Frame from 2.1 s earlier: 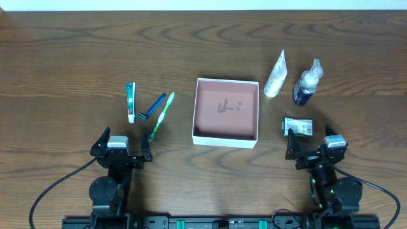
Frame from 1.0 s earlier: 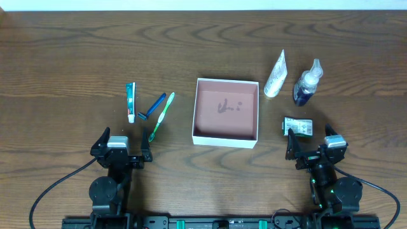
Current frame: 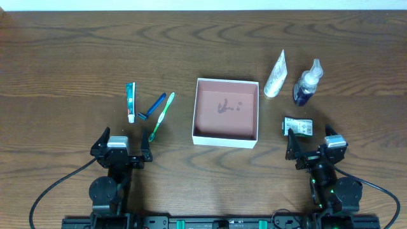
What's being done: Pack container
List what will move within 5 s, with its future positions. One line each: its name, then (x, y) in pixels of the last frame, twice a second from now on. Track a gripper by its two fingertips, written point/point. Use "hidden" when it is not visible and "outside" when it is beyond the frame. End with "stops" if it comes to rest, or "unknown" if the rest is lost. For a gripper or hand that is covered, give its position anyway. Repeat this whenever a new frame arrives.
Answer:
white cream tube: (277, 76) (277, 76) (277, 76) (277, 76) (277, 76) (274, 75) (275, 74) (284, 67) (268, 67) (228, 76) (212, 82)
right gripper: (290, 129)/(328, 125) (287, 130)/(325, 122) (288, 118)/(309, 101) (288, 93)/(283, 70) (275, 74)/(269, 60) (266, 68)/(285, 70) (270, 67)/(283, 69) (281, 59)/(294, 62) (266, 59)/(279, 63) (224, 70)/(237, 73) (205, 76)/(219, 77)

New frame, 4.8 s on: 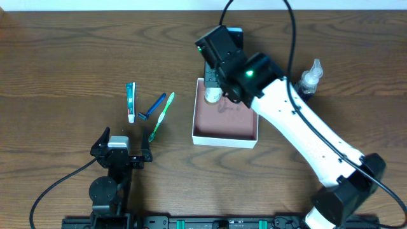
white cream tube: (214, 82) (208, 82) (206, 83) stops
right gripper: (207, 76)/(221, 77) (201, 76)/(215, 77) (198, 77)/(213, 77) (191, 77)/(216, 77) (247, 75)/(280, 78) (279, 95)/(312, 101) (279, 117)/(306, 135) (285, 116)/(310, 142) (289, 116)/(310, 142) (291, 117)/(310, 139) (292, 118)/(310, 134)

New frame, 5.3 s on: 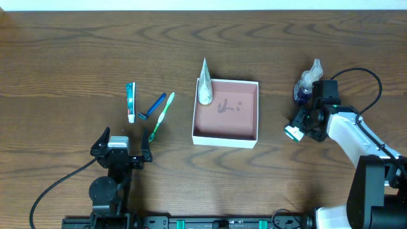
green and white soap packet: (300, 127) (300, 126) (296, 124) (273, 117) (240, 104) (225, 109) (211, 115) (205, 117) stops
right gripper: (294, 119)/(309, 132) (293, 119)/(309, 130) (289, 117)/(306, 126) (268, 108)/(279, 120) (237, 96)/(236, 114) (223, 101)/(222, 118) (210, 105)/(208, 122) (204, 106)/(203, 125) (236, 102)/(236, 110) (289, 96)/(292, 82) (307, 91)/(312, 69)

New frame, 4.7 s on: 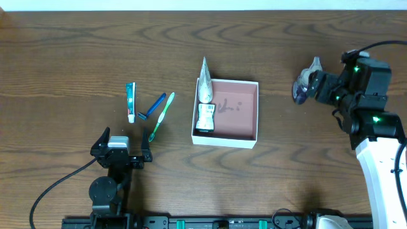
pump bottle with blue liquid: (307, 82) (307, 82) (307, 82) (310, 82) (310, 83) (309, 89) (299, 81) (264, 86) (240, 94) (230, 93) (225, 93)
right gripper: (310, 94)/(314, 71) (306, 90)/(311, 68) (304, 85)/(312, 67) (308, 81)/(315, 69) (310, 78)/(319, 66) (309, 76)/(320, 72) (302, 68)/(311, 62) (267, 72)/(274, 63) (236, 79)/(247, 75) (222, 80)/(236, 78) (217, 81)/(231, 79)

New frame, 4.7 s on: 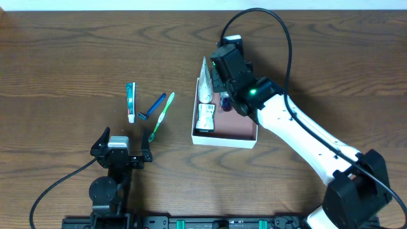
left gripper: (107, 128)/(145, 128) (107, 128)/(145, 128) (107, 128)/(145, 128) (107, 128)/(145, 128) (107, 128)/(145, 128) (107, 128)/(145, 128) (108, 125)/(146, 124) (109, 120)/(148, 118) (109, 115)/(150, 112) (116, 105)/(152, 101) (120, 101)/(150, 99)
right gripper: (218, 81)/(231, 79) (217, 81)/(230, 79) (215, 81)/(229, 79) (213, 81)/(229, 79) (212, 79)/(235, 76) (266, 68)/(283, 53) (307, 65)/(320, 42) (316, 71)/(331, 49) (324, 78)/(342, 56) stops

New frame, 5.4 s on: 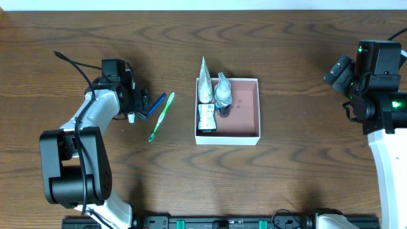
small teal toothpaste tube: (131, 102) (132, 101) (135, 93) (177, 87) (217, 87) hidden hidden hidden (235, 112) stops
left gripper: (122, 101)/(146, 101) (127, 101)/(140, 101) (131, 94)/(140, 94) (171, 92)/(181, 93) (222, 99)/(231, 102) (237, 110)/(245, 111) (232, 110)/(241, 111) (226, 109)/(239, 110) (195, 103)/(212, 105) (143, 95)/(162, 99) (143, 101)/(162, 105)

